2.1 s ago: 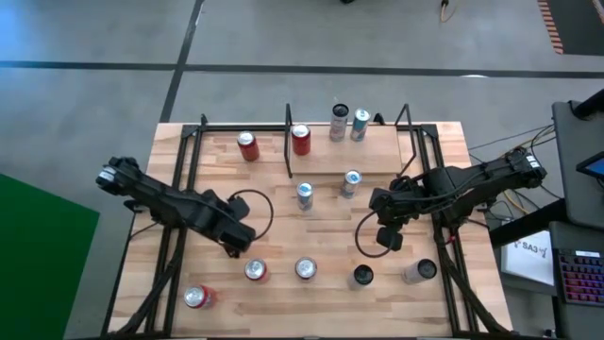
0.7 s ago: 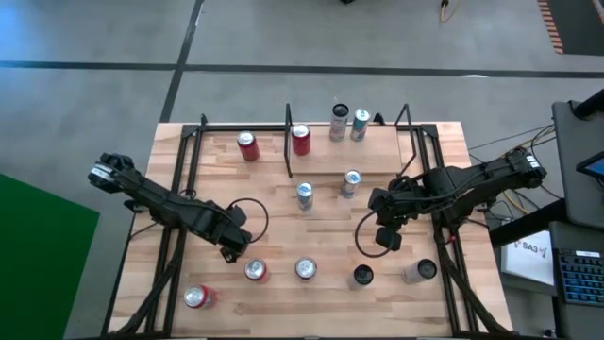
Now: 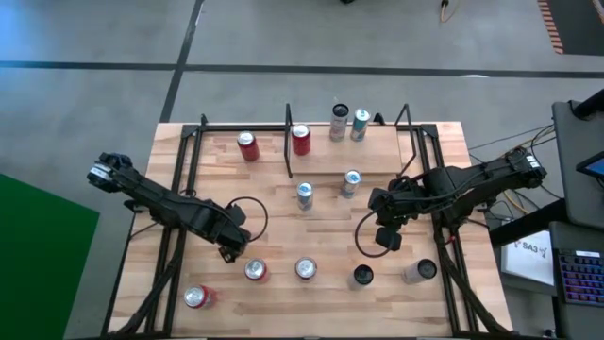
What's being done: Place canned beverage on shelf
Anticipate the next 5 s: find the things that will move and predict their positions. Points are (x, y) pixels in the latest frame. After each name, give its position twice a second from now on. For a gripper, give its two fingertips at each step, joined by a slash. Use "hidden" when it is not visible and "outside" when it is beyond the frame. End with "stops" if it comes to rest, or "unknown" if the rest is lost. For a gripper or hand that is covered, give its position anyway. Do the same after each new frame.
red soda can: hidden (252, 225) (277, 219) (282, 216) (282, 215) (292, 211) (296, 208) (301, 205) (323, 184) (342, 177) (356, 163)
robot's left gripper: (221, 227)/(230, 243) (239, 211)/(246, 229) (264, 205)/(268, 226) (269, 203)/(273, 224) (270, 201)/(274, 222) (278, 198)/(282, 219) (282, 194)/(286, 216) (287, 191)/(290, 217) (295, 185)/(297, 212) (315, 186)/(316, 213) (324, 165)/(328, 190)
robot's right gripper: (377, 223)/(377, 223) (364, 223)/(364, 222) (334, 215)/(334, 215) (311, 215)/(311, 214) (306, 223)/(305, 202) (299, 222)/(298, 196) (297, 220)/(295, 196) (305, 216)/(304, 196) (326, 197)/(328, 178) (338, 185)/(341, 166) (338, 188)/(341, 168)

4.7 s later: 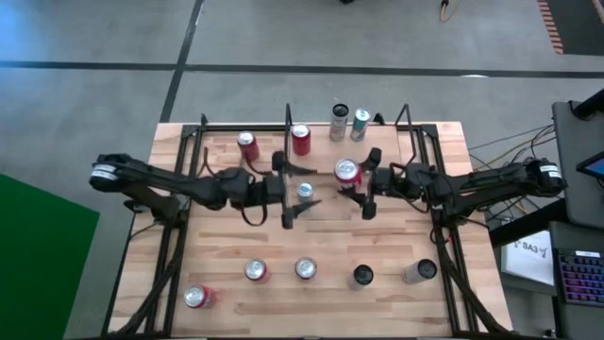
red soda can: (348, 176) (361, 155) (369, 143) (360, 165) (354, 179) (354, 181) (353, 180) (352, 176) (348, 167) (344, 159) (340, 151)
robot's left gripper: (317, 170)/(322, 197) (329, 164)/(334, 189) (330, 163)/(335, 188) (332, 169)/(335, 194) (341, 170)/(343, 194) (355, 168)/(357, 193) (356, 169)/(357, 190) (352, 163)/(354, 183) (346, 151)/(352, 170) (339, 138)/(349, 153) (337, 140)/(348, 153)
robot's right gripper: (338, 187)/(341, 168) (339, 183)/(342, 163) (359, 144)/(373, 135) (346, 167)/(354, 151) (343, 192)/(346, 172) (343, 192)/(345, 173) (342, 194)/(345, 172) (345, 191)/(350, 167) (357, 182)/(365, 160) (361, 176)/(371, 153) (361, 177)/(369, 153)

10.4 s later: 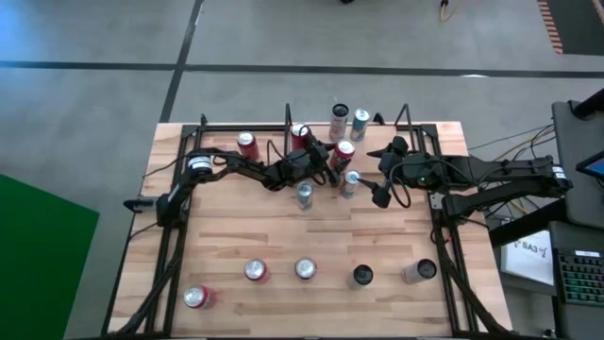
robot's left gripper: (340, 145)/(349, 159) (339, 144)/(349, 158) (339, 144)/(349, 159) (339, 144)/(349, 158) (339, 143)/(349, 158) (339, 144)/(349, 158) (339, 142)/(350, 159) (339, 141)/(351, 158) (339, 136)/(351, 152) (338, 125)/(350, 147) (323, 137)/(332, 164)

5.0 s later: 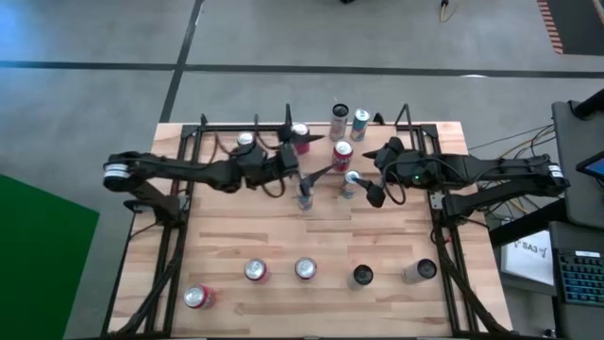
robot's left gripper: (323, 137)/(332, 164) (281, 147)/(290, 175) (266, 151)/(275, 179) stops
robot's right gripper: (352, 179)/(362, 157) (334, 171)/(343, 152) (326, 155)/(332, 146) (340, 145)/(340, 145) (342, 149)/(342, 149) (344, 149)/(344, 149) (345, 150)/(345, 150) (347, 151)/(347, 151) (349, 149)/(349, 149) stops

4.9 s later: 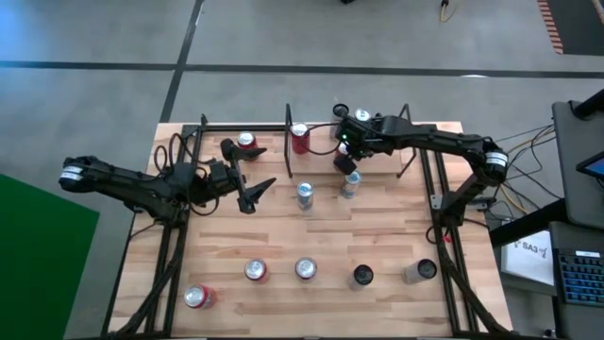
robot's right gripper: (352, 149)/(352, 149) (351, 145)/(351, 145) (349, 144)/(349, 144) (350, 145)/(350, 145) (355, 144)/(355, 144) (356, 143)/(356, 143) (357, 143)/(358, 143) (358, 145)/(358, 145) (360, 146)/(361, 146) stops

